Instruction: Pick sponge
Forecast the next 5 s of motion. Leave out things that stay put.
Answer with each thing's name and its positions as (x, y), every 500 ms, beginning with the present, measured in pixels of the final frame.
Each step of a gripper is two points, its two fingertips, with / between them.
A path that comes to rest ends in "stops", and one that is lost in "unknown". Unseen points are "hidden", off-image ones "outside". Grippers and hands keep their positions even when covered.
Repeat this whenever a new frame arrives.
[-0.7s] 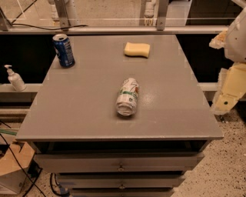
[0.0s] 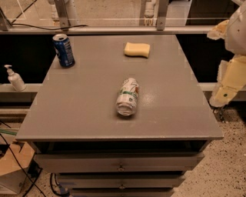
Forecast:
robot gripper: (215, 104)/(208, 36) (204, 94)/(201, 29) (193, 85)/(193, 21) (181, 76)/(185, 16) (167, 68)/(177, 16) (155, 63)/(169, 18) (148, 65)/(162, 24) (140, 66)/(155, 30) (135, 65)/(151, 33) (132, 62)/(149, 35) (132, 61)/(147, 38)

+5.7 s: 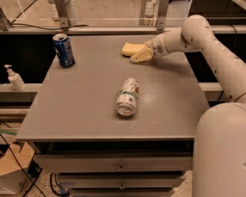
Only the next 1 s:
yellow sponge: (135, 50) (133, 46) (131, 35)
robot gripper: (131, 60)/(141, 45) (135, 53)/(138, 42) (134, 42)/(138, 30)

